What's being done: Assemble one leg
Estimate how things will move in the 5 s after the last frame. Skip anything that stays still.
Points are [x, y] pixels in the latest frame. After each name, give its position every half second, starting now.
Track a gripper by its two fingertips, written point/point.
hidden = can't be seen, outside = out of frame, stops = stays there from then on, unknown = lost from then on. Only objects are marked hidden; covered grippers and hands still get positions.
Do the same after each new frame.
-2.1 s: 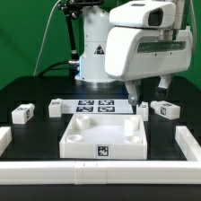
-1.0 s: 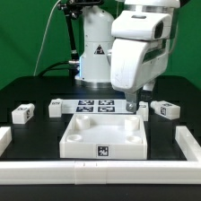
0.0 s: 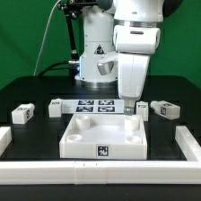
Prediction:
white square tabletop: [105, 137] [105, 137] [105, 137] [104, 137] [104, 138] [104, 138] [111, 141] [125, 144] [143, 147] stops
gripper: [129, 113]/[130, 102] [127, 114]/[128, 103] [117, 122]/[117, 110] [116, 129]/[118, 118] [117, 126]/[117, 121] [117, 124]/[118, 123] [118, 125]/[118, 123] [132, 130]/[132, 129] [148, 132]/[148, 131] [148, 136]/[146, 128] [149, 139]/[146, 126]

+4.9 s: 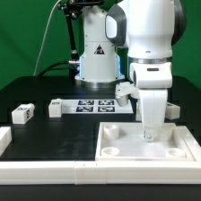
gripper: [149, 138]/[146, 126] [150, 131]/[148, 119] [153, 113]/[153, 104] [150, 113]/[159, 105] [154, 111]/[176, 106] [158, 111]/[180, 105] [163, 106]/[184, 101] [160, 107]/[181, 102] [161, 112]/[181, 107] [160, 113]/[179, 108] [165, 111]/[174, 109]

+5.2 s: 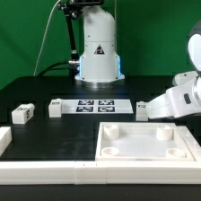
white table leg with tags: [166, 110] [167, 92] [168, 90] [166, 85] [166, 86] [175, 88] [173, 92] [176, 100] [181, 111] [180, 118] [178, 124]
gripper: [165, 111]/[174, 109] [165, 94]/[175, 92] [168, 94]/[178, 92] [157, 83]/[169, 82] [162, 83]/[173, 82] [168, 87]/[181, 84] [166, 91]/[179, 88] [156, 100]/[170, 98] [174, 111]/[190, 108] [173, 112]/[189, 109] [170, 121]/[186, 118]

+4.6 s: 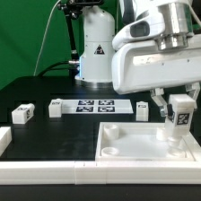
white table leg with tags: [179, 119] [178, 126] [179, 134] [181, 134] [183, 134] stops
gripper: [171, 115]/[186, 113] [170, 121]/[185, 119] [170, 130]/[186, 128] [170, 131]/[190, 128] [162, 133]/[197, 126] [165, 121]/[199, 115] [170, 120]/outside [166, 119]/[199, 109] [163, 120]/[198, 117] [158, 123]/[192, 120] [159, 126]/[193, 123]

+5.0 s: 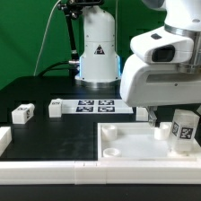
white table leg with tags: [183, 134] [182, 134] [177, 133] [179, 134] [181, 134] [183, 134] [183, 134] [183, 134] [183, 134] [183, 134] [182, 134]
gripper: [159, 126]/[193, 123] [159, 127]/[193, 124] [169, 126]/[184, 125] [172, 126]/[189, 127] [176, 125]/[192, 129] [173, 123]/[197, 130] [171, 124]/outside [173, 128]/outside [173, 129]/[199, 121] [178, 127]/[191, 123] [176, 127]/[191, 124]

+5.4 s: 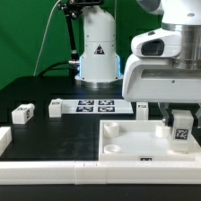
gripper: [173, 126]/[191, 126] [171, 125]/[188, 129] [173, 124]/[190, 131] [166, 123]/outside [164, 127]/outside [164, 130]/[198, 125] [174, 129]/[189, 127] [172, 128]/[189, 128] [172, 126]/[187, 131] [173, 126]/[186, 132] [166, 124]/outside

